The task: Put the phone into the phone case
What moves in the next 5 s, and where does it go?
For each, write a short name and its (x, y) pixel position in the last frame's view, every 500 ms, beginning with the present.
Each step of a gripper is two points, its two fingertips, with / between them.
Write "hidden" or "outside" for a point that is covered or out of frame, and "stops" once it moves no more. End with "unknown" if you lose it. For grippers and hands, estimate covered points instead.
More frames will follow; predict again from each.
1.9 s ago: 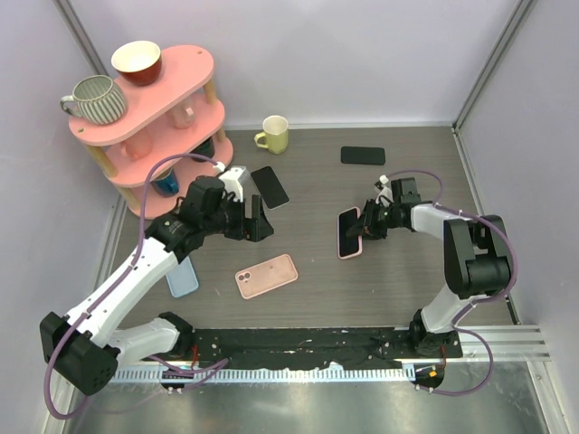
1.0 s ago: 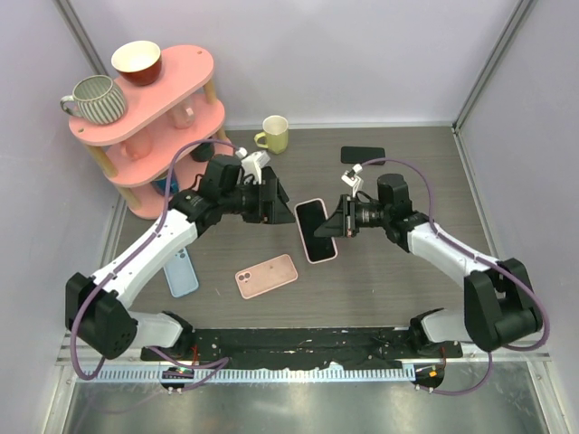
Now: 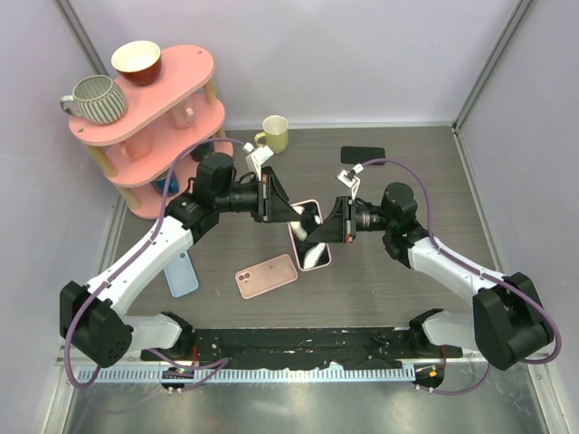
phone in light pink case: (309, 235) (317, 222) (353, 226) (356, 224) (358, 224) (362, 226) stops
robot's left gripper: (297, 215)/(299, 216) (260, 208)/(285, 210) (241, 216)/(269, 219) (241, 217)/(269, 220) (242, 218)/(270, 221) (239, 222)/(267, 223) (212, 222)/(242, 213) (234, 195)/(263, 184) (245, 202)/(274, 194) (258, 185)/(285, 176) (259, 190)/(285, 181)
robot's right gripper: (309, 238)/(309, 237) (317, 224)/(318, 224) (351, 228)/(354, 229) (356, 225)/(362, 228) (357, 226)/(365, 229) (365, 223)/(380, 228) (367, 219)/(381, 223) (352, 227)/(378, 235) stops

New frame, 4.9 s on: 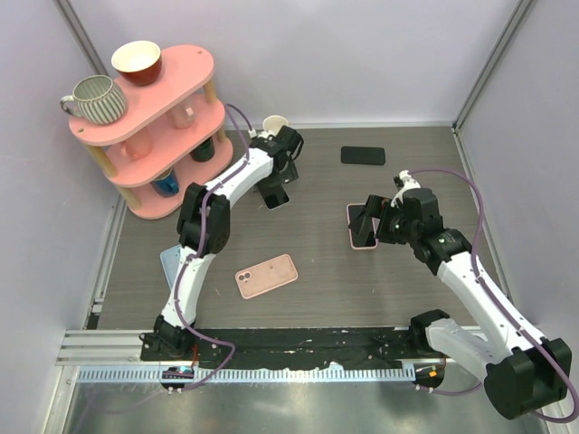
black phone with silver edge: (270, 187) (269, 188) (269, 188) (272, 206) (276, 224) (289, 225) (291, 226) (300, 215) (313, 207) (319, 210) (323, 213)
robot's left gripper: (258, 190)/(285, 181) (258, 199)/(283, 190) (258, 198)/(281, 190) (255, 211)/(277, 205) (266, 233)/(289, 229) (280, 235)/(301, 231) (282, 235)/(303, 231) (258, 241)/(286, 231) (236, 268)/(251, 244) (224, 290)/(234, 269) (230, 292)/(241, 276)
robot's right gripper: (351, 226)/(377, 230) (352, 222)/(379, 226) (352, 223)/(379, 226) (350, 222)/(376, 228) (320, 222)/(337, 234) (299, 211)/(311, 219) (296, 219)/(297, 220) (301, 209)/(303, 210) (317, 199)/(319, 199) (323, 202)/(325, 203) (326, 207)/(328, 207)

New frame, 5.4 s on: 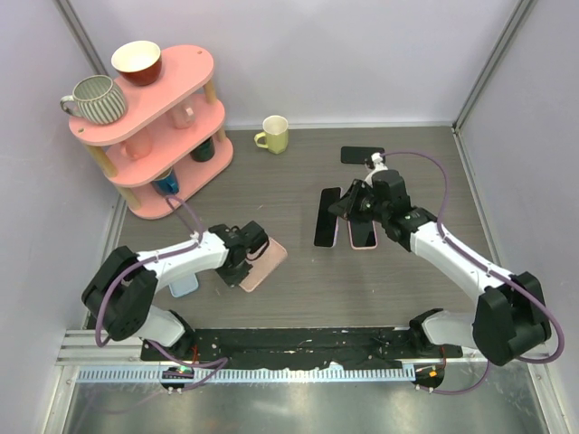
black phone with silver edge: (327, 217) (344, 225) (352, 239) (349, 246) (330, 249) (310, 253) (300, 261) (299, 269) (295, 272) stops
peach phone case: (260, 265) (283, 264) (295, 270) stops
robot's left gripper: (236, 281)/(236, 281) (261, 239)/(261, 239) (282, 247)/(282, 247) (282, 216)/(300, 240) (232, 180)/(265, 184) (237, 252)/(259, 243) (247, 259)/(264, 250) (259, 263)/(262, 261) (268, 266)/(268, 266) (275, 275)/(275, 275) (280, 288)/(280, 287)
robot's right gripper: (331, 209)/(333, 210) (348, 213)/(351, 214) (356, 232)/(358, 232) (351, 239)/(353, 239) (335, 239)/(337, 239) (305, 250)/(307, 250) (300, 253)/(301, 253) (297, 262)/(299, 262) (293, 264)/(294, 264) stops

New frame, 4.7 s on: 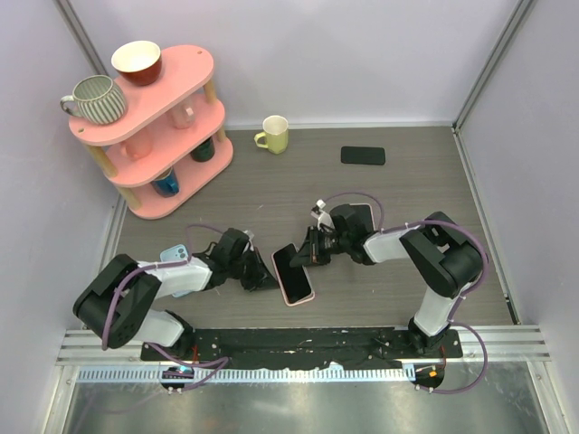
robot's left gripper: (278, 285)/(278, 285) (282, 288)/(282, 288) (282, 287)/(282, 287) (280, 287)/(280, 287) (271, 279)/(272, 279) (270, 271)/(277, 269) stops
robot's right gripper: (292, 264)/(293, 265) (291, 263)/(293, 264) (291, 262)/(294, 263) (296, 255)/(306, 256) (308, 254)/(317, 254) (309, 265)/(311, 265) (301, 266)/(302, 267) (301, 268)/(301, 268) (299, 267)/(300, 267) (299, 267)/(300, 267) (295, 265)/(300, 265)

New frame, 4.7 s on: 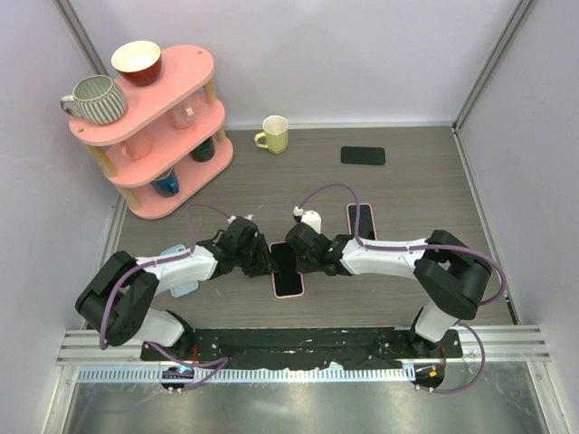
robot's left gripper: (272, 271)/(278, 269) (270, 271)/(277, 268) (258, 259)/(270, 254) (264, 259)/(273, 255) (268, 257)/(275, 254) (271, 257)/(275, 255) (272, 255)/(274, 253) (271, 251)/(273, 250) (269, 258)/(274, 255) (266, 270)/(274, 265) (267, 271)/(273, 267)
robot's right gripper: (298, 267)/(301, 266) (294, 264)/(304, 262) (301, 260)/(312, 259) (296, 259)/(300, 258) (295, 259)/(302, 258) (288, 261)/(300, 261) (286, 257)/(297, 260) (286, 261)/(295, 266) (289, 256)/(300, 260) (292, 252)/(302, 255) (292, 251)/(296, 252)

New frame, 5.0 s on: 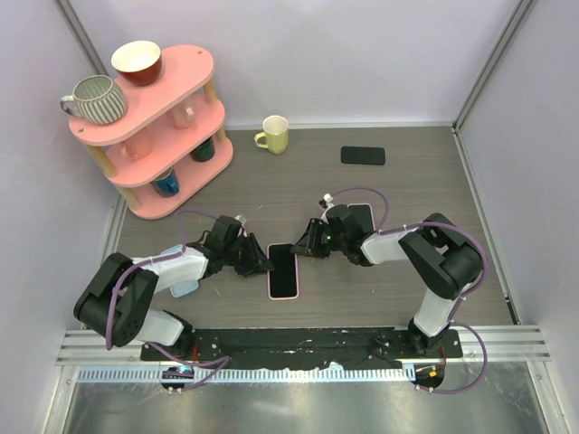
black phone with silver edge: (282, 271) (284, 271) (288, 270) (292, 270) (293, 269) (296, 275) (289, 278) (289, 286) stops
peach phone case: (282, 271) (284, 271) (288, 270) (292, 270) (293, 269) (296, 275) (289, 278) (289, 286) stops
robot's left gripper: (267, 270)/(273, 267) (268, 271)/(274, 267) (272, 271)/(275, 269) (278, 273)/(280, 271) (279, 273)/(280, 272) (265, 244)/(280, 239) (272, 249)/(284, 256) (278, 260)/(285, 262) (287, 259)/(288, 259) stops
robot's right gripper: (292, 251)/(296, 252) (292, 250)/(296, 251) (294, 259)/(305, 261) (292, 260)/(303, 263) (291, 268)/(296, 270) (296, 275)/(298, 275) (291, 279)/(291, 278) (292, 286)/(292, 286) stops

